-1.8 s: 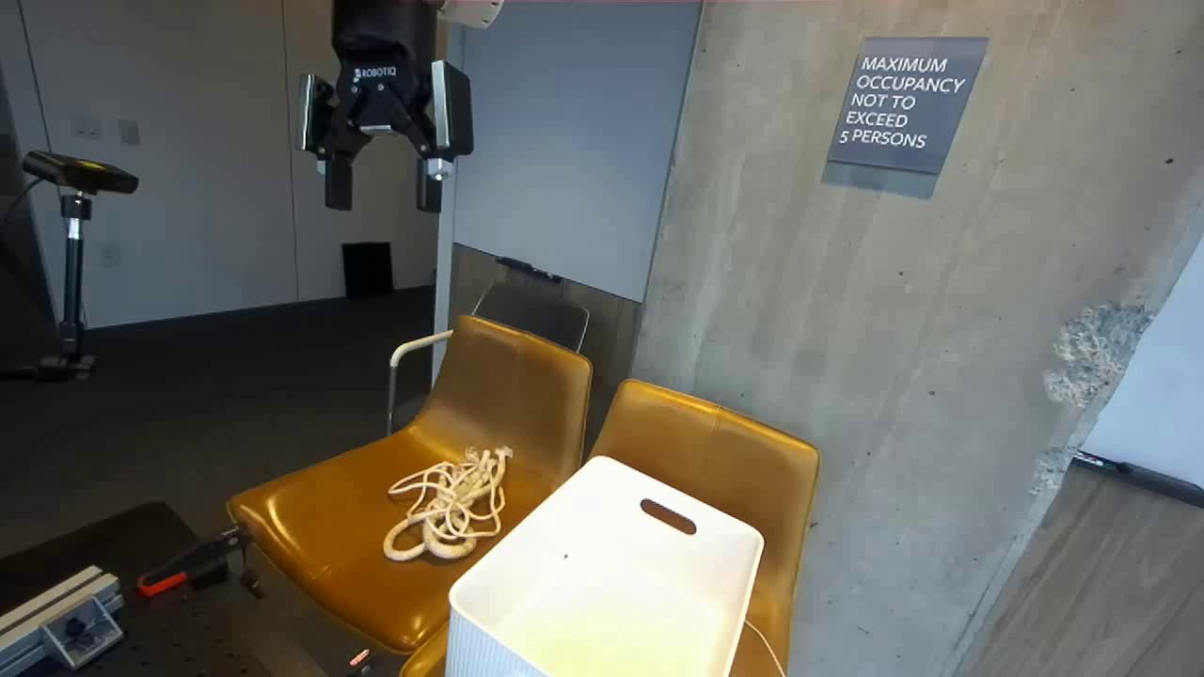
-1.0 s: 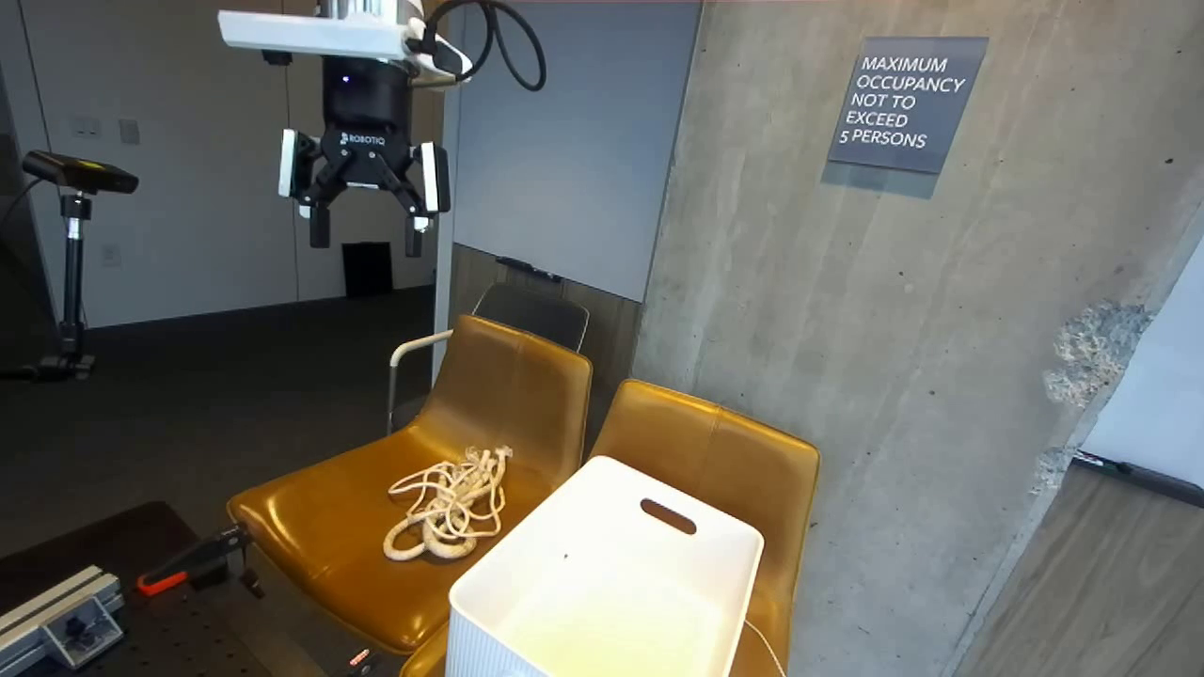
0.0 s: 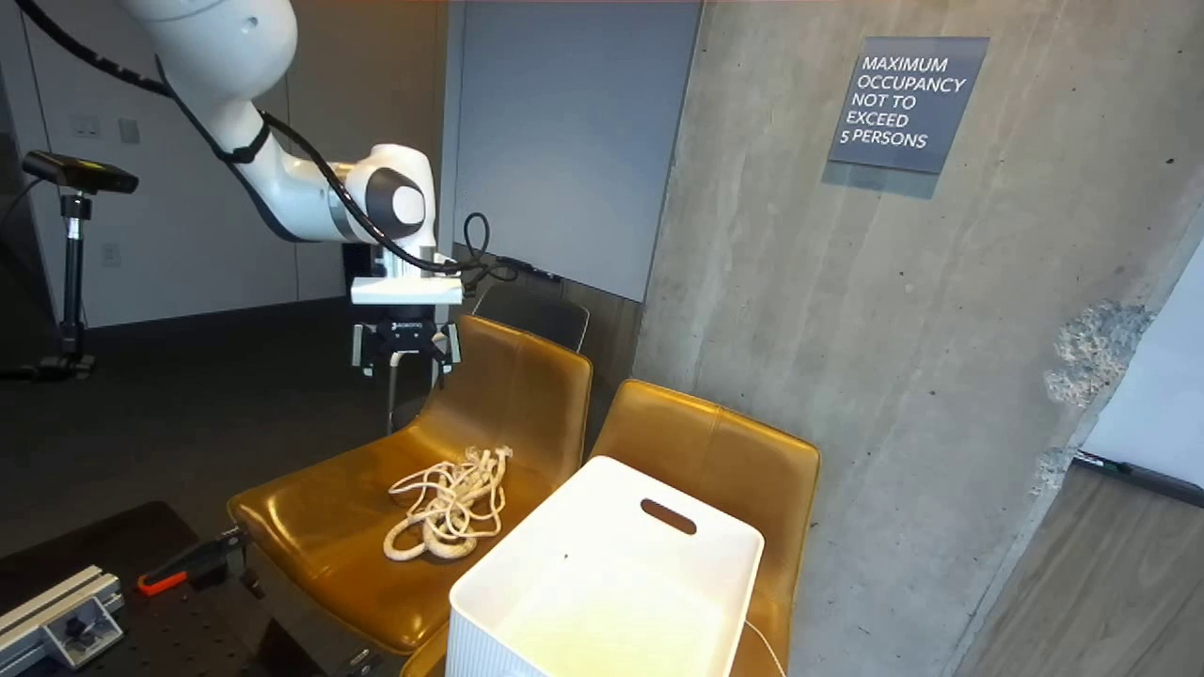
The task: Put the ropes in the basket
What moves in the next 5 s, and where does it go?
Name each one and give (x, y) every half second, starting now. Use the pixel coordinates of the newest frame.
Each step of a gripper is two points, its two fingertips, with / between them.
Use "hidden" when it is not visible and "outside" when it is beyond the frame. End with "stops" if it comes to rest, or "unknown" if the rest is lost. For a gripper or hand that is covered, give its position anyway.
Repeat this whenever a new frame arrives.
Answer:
bundle of white ropes: (450, 506) (450, 506) (450, 506) (448, 511) (449, 515) (454, 513) (458, 494) (465, 424) (494, 344) (547, 273) (620, 226)
gripper: (441, 386)/(383, 389) (473, 425)/(422, 432) (496, 463)/(448, 470) (492, 503)/(444, 509) (484, 522)/(444, 526) (479, 524)/(466, 526) (478, 492)/(478, 492) (487, 405)/(487, 405) (523, 299)/(523, 299) (585, 187)/(585, 187) (676, 96)/(676, 96)

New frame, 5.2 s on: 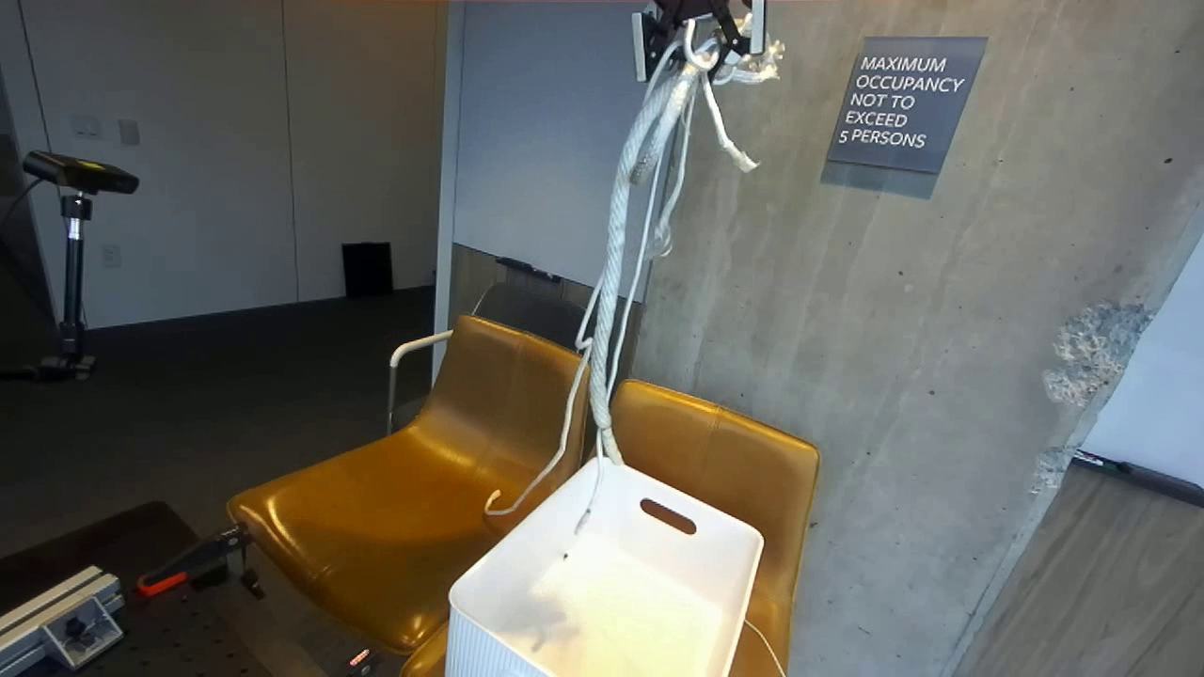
bundle of white ropes: (649, 207) (675, 313) (680, 372) (671, 404) (653, 449) (638, 505) (629, 579) (620, 611) stops
gripper: (710, 104)/(710, 104) (734, 232)/(734, 232) (742, 306)/(742, 306) (736, 327)/(736, 327) (724, 381)/(724, 381) (698, 441)/(696, 441) (700, 453)/(657, 444) (659, 384)/(592, 379) (566, 380)/(506, 387) (483, 413)/(426, 427) (482, 425)/(431, 437)

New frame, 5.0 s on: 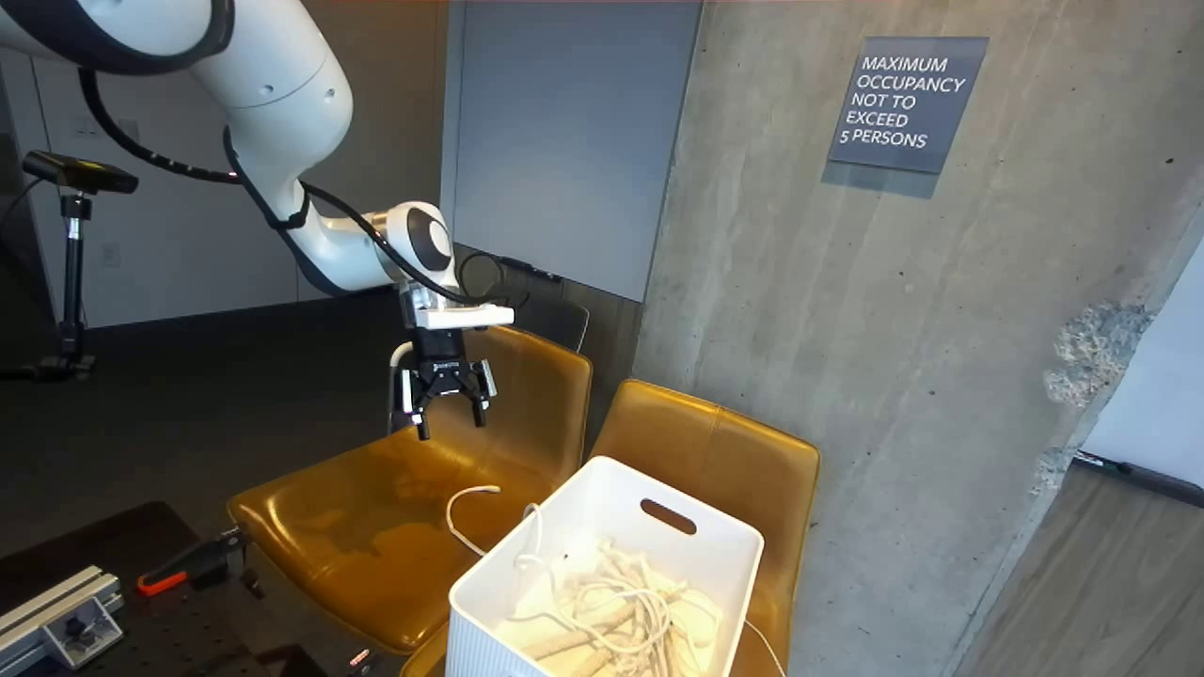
bundle of white ropes: (617, 611) (617, 611) (617, 611) (617, 611) (617, 611) (617, 611) (617, 610) (617, 609) (620, 599) (636, 594) (635, 601)
gripper: (482, 425)/(431, 437) (480, 466)/(431, 478) (479, 508)/(433, 523) (493, 528)/(449, 545) (490, 545)/(455, 557) (476, 555)/(469, 557) (479, 542)/(479, 542) (509, 465)/(509, 465) (593, 385)/(593, 385) (696, 367)/(696, 367) (688, 434)/(683, 434)

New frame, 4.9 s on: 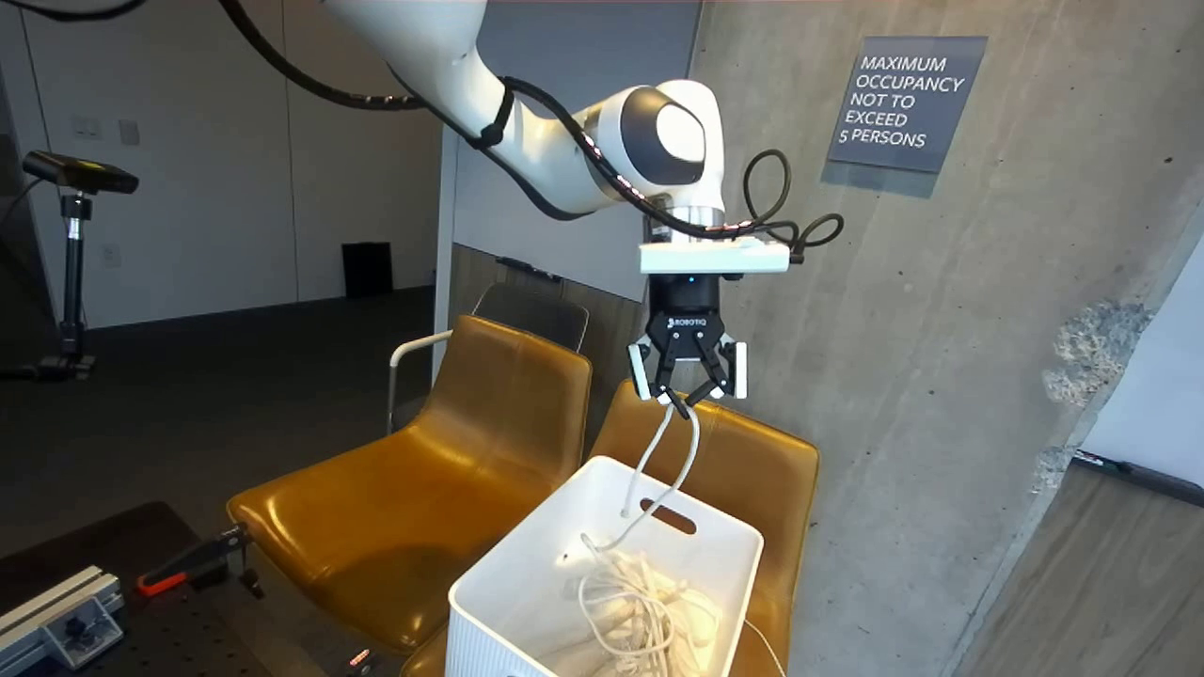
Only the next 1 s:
gripper: (689, 428)/(689, 428) (690, 437)/(647, 435) (642, 414)/(571, 401)

